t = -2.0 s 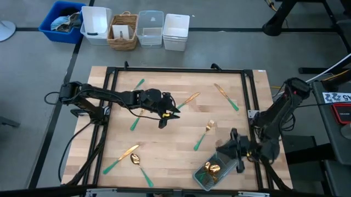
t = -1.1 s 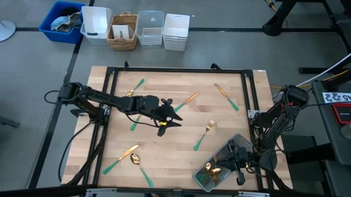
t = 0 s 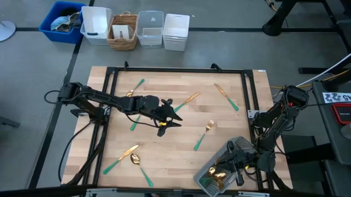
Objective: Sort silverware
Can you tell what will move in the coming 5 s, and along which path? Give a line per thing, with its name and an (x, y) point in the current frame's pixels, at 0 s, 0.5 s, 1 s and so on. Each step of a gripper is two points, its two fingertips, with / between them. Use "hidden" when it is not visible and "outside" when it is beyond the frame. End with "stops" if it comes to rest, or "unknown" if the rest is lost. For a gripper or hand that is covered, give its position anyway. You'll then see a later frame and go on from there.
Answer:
gold spoon with green handle: (213, 169) (210, 175) stops
gold spoon with green handle: (135, 89) (135, 89) (135, 89) (135, 89) (135, 89) (135, 89) (135, 89) (135, 89) (135, 89) (145, 86) (170, 93)
robot's left gripper: (182, 120)/(181, 125) (182, 120)/(181, 125) (182, 116)/(181, 121) (172, 105)/(173, 108) (149, 90)/(151, 93) (136, 87)/(138, 90) (131, 87)/(134, 89) (131, 89)/(134, 91) (132, 91)/(133, 92) (143, 88)/(143, 88) (173, 90)/(173, 90)
robot's right gripper: (215, 166)/(215, 164) (216, 167)/(215, 162) (224, 147)/(223, 142) (227, 110)/(227, 106) (223, 101)/(224, 98) (217, 101)/(218, 98) (216, 99)/(217, 97) stops

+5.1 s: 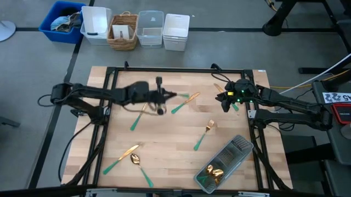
gold spoon with green handle: (175, 95) (182, 127) (195, 145) (201, 163) (207, 166) (206, 168) (206, 174) (206, 174) (203, 177) stops
robot's left gripper: (177, 95)/(177, 95) (181, 124)/(181, 124) (198, 143)/(198, 143) (203, 161)/(203, 160) (210, 164)/(210, 163) (207, 165)/(207, 164) (206, 170)/(206, 167) (208, 167)/(208, 165) (203, 171)/(202, 168) (208, 166)/(207, 164) (201, 128)/(199, 131)

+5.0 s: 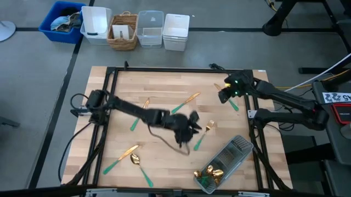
gold knife with green handle: (227, 97) (227, 97) (227, 97) (227, 97) (226, 98) (223, 98) (216, 96) (211, 93) stops
robot's left gripper: (201, 128)/(199, 131) (185, 106)/(185, 109) (185, 102)/(185, 106) (185, 102)/(185, 106) (184, 101)/(184, 105) (183, 100)/(183, 104) (181, 100)/(181, 104) (179, 101)/(179, 104) (196, 91)/(197, 94) (200, 85)/(202, 86) (204, 81)/(206, 83)
robot's right gripper: (219, 92)/(221, 91) (223, 93)/(226, 91) (226, 98)/(229, 97) (227, 98)/(227, 98) (225, 99)/(227, 99) (222, 99)/(223, 98) (215, 98)/(216, 97) (211, 95)/(212, 94) stops

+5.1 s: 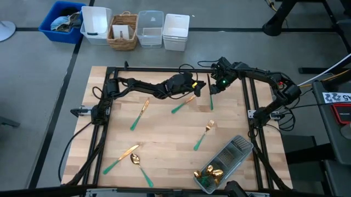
gold knife with green handle: (210, 92) (210, 92) (210, 92) (210, 92) (211, 92) (213, 95) (216, 100) (221, 116) (224, 132) (224, 140) (222, 146)
robot's left gripper: (204, 82)/(206, 83) (208, 84)/(210, 85) (209, 82)/(212, 84) (210, 83)/(210, 83) (211, 84)/(211, 84) (212, 86)/(212, 86) (217, 92)/(217, 92) (223, 110)/(223, 110) (225, 126)/(225, 126) (224, 136)/(224, 136) (223, 140)/(223, 140)
robot's right gripper: (210, 94)/(211, 94) (210, 94)/(211, 94) (210, 94)/(211, 94) (211, 94)/(211, 94) (210, 94)/(211, 94) (214, 93)/(215, 92) (227, 92)/(228, 91) (236, 89)/(237, 88) stops

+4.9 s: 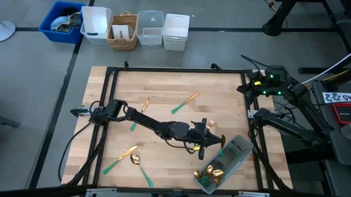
robot's left gripper: (223, 140)/(223, 140) (222, 140)/(222, 142) (214, 128)/(214, 133) (188, 103)/(190, 106) (181, 99)/(183, 102) (184, 99)/(186, 102) (183, 102)/(184, 104) (184, 103)/(184, 104) (188, 105)/(188, 106) stops
robot's right gripper: (237, 90)/(238, 88) (237, 90)/(238, 88) (237, 90)/(238, 88) (224, 88)/(225, 86) (216, 87)/(217, 85) (205, 89)/(206, 86) (200, 94)/(200, 92) (200, 95)/(201, 92) (202, 97)/(202, 94) stops

